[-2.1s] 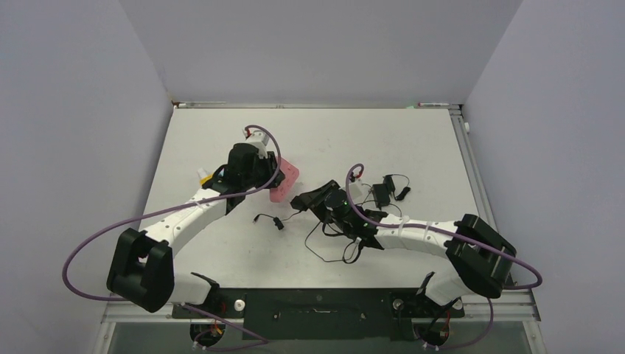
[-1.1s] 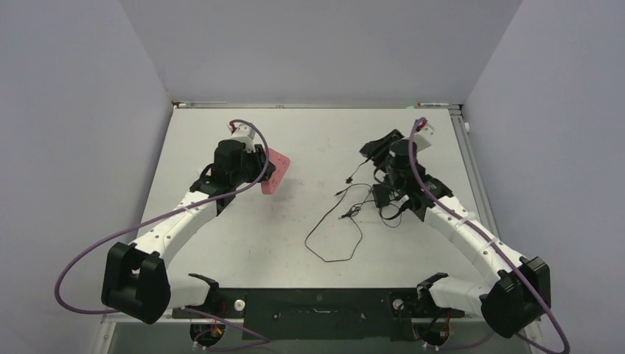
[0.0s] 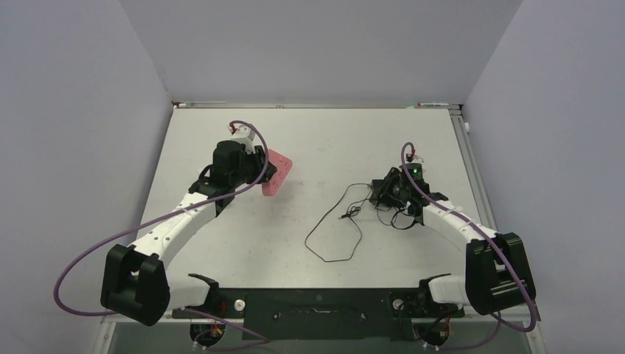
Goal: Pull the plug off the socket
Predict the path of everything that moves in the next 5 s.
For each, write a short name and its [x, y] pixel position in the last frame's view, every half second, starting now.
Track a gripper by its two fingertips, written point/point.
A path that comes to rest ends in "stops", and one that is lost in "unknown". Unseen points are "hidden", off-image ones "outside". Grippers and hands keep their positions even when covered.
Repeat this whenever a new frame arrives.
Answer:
pink triangular power socket: [273, 171] [280, 176] [294, 186] [290, 184] [278, 177] stops
black power adapter with cable: [377, 199] [361, 214] stops
robot's left gripper: [270, 169]/[276, 168] [272, 170]/[278, 170] [294, 187]/[298, 187] [281, 180]/[285, 179] [268, 179]/[277, 176] [256, 185]/[274, 181] [216, 155]/[241, 149] [197, 187]/[220, 175] [199, 185]/[221, 174] [201, 185]/[220, 176] [204, 187]/[222, 180]
robot's right gripper: [375, 192]/[381, 195] [374, 193]/[391, 201] [379, 181]/[403, 191] [380, 179]/[404, 189] [379, 179]/[403, 189] [379, 179]/[403, 189] [378, 178]/[401, 185] [376, 181]/[399, 187] stops

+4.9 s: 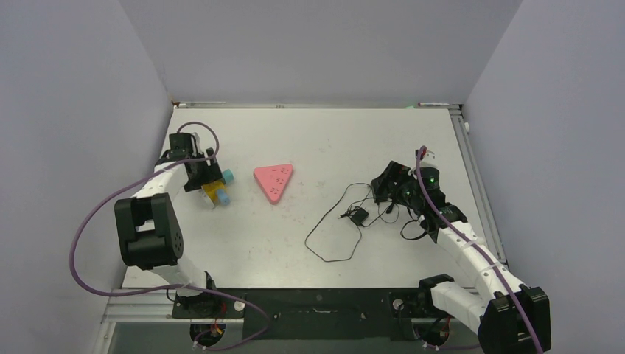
yellow cube socket: [213, 185] [213, 185] [218, 188] [241, 179] [275, 182] [289, 185] [291, 188] [292, 189] [294, 192] [299, 200] [300, 201]
teal plug: [227, 177] [228, 177] [233, 178] [258, 174] [291, 180] [304, 185] [306, 188] [307, 190] [309, 192] [314, 197] [314, 199]
light blue plug: [223, 197] [223, 197] [226, 198] [247, 195] [274, 199] [286, 203] [287, 206] [288, 207] [292, 210] [302, 217] [303, 220]
robot's left gripper: [204, 186]/[222, 179] [205, 185]/[221, 180] [211, 185]/[226, 181] [234, 177]/[248, 176] [272, 176]/[282, 180] [283, 181]/[293, 185] [285, 183]/[295, 187] [285, 183]/[295, 187] [285, 183]/[294, 187] [290, 184]/[293, 185] [285, 181]/[300, 188]
robot's right gripper: [372, 182]/[395, 189] [372, 182]/[394, 189] [373, 182]/[395, 189] [352, 187]/[373, 187] [306, 197]/[324, 192] [297, 191]/[316, 190] [297, 188]/[313, 188] [299, 188]/[308, 189] [300, 189]/[307, 189] [308, 197]/[315, 198] [309, 199]/[316, 199]

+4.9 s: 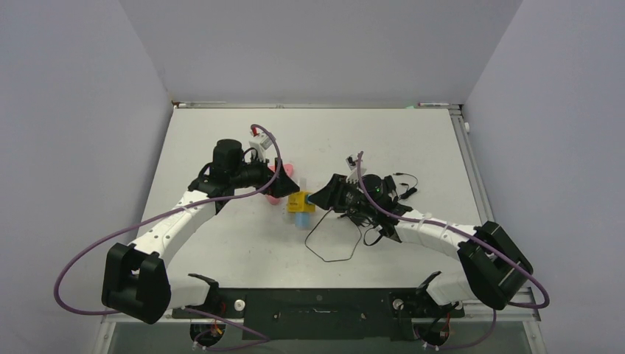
yellow cube socket: [300, 201] [298, 201] [298, 203] [301, 203] [304, 204] [311, 205] [313, 203] [310, 197] stops
teal plug: [314, 199] [313, 199] [311, 201] [313, 203] [316, 204] [324, 205] [327, 203] [323, 198] stops
light blue plug: [303, 220] [302, 219] [301, 221] [305, 221] [308, 222] [314, 223] [316, 220] [310, 214] stops
robot's left gripper: [285, 181]/[300, 188] [290, 188]/[304, 192] [291, 188]/[306, 191] [291, 190]/[307, 193] [297, 192]/[307, 194] [301, 199]/[311, 201] [294, 186]/[310, 190] [299, 195]/[315, 201] stops
robot's right gripper: [309, 199]/[315, 199] [307, 199]/[314, 197] [305, 202]/[313, 199] [307, 201]/[315, 198] [308, 200]/[317, 198] [314, 206]/[322, 205] [322, 202]/[331, 201] [317, 195]/[325, 194] [314, 192]/[322, 192] [315, 192]/[323, 192] [319, 190]/[326, 190]

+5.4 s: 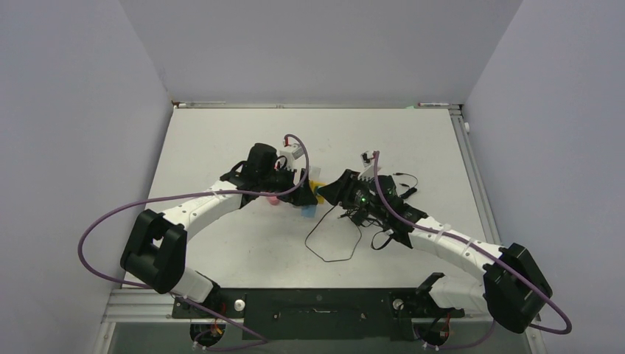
yellow cube socket: [312, 193] [310, 197] [310, 196] [312, 193] [311, 194] [310, 197] [310, 197] [310, 194] [309, 192] [292, 178] [284, 174]
light blue plug: [309, 209] [307, 214] [307, 213] [308, 210] [307, 212] [306, 214] [306, 216] [305, 212] [304, 210] [289, 196] [282, 192]
robot's left gripper: [304, 196]/[317, 202] [303, 201]/[316, 207] [303, 201]/[316, 206] [305, 197]/[318, 202] [304, 197]/[317, 202] [302, 201]/[315, 206] [304, 204]/[316, 208] [302, 200]/[315, 204] [300, 198]/[313, 202] [278, 182]/[292, 183] [273, 179]/[289, 181]
robot's right gripper: [320, 190]/[327, 190] [315, 196]/[324, 197] [315, 194]/[325, 195] [321, 189]/[329, 191] [321, 190]/[328, 192] [316, 196]/[325, 198] [316, 198]/[325, 201] [323, 192]/[331, 195] [326, 185]/[334, 188] [356, 180]/[365, 184] [368, 197]/[377, 201]

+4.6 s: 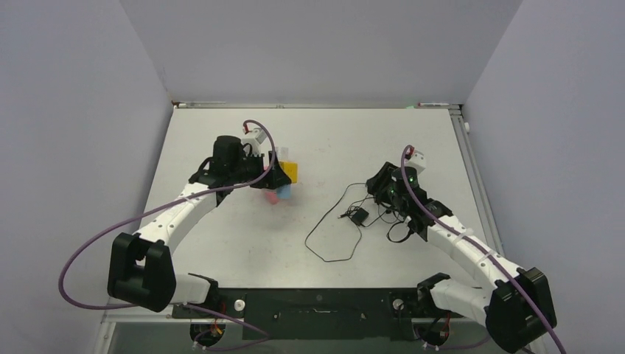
robot's left gripper: [275, 179]/[291, 181] [273, 179]/[289, 182] [273, 181]/[289, 183] [273, 181]/[289, 183] [273, 182]/[289, 183] [279, 183]/[293, 184] [284, 185]/[297, 184] stops
robot's right gripper: [368, 183]/[377, 186] [367, 200]/[376, 204] [364, 202]/[380, 208] [367, 194]/[391, 202] [375, 176]/[400, 183] [330, 186]/[354, 182] [285, 217]/[311, 212] [277, 204]/[300, 201] [286, 191]/[302, 190] [285, 194]/[297, 192] [283, 194]/[294, 193]

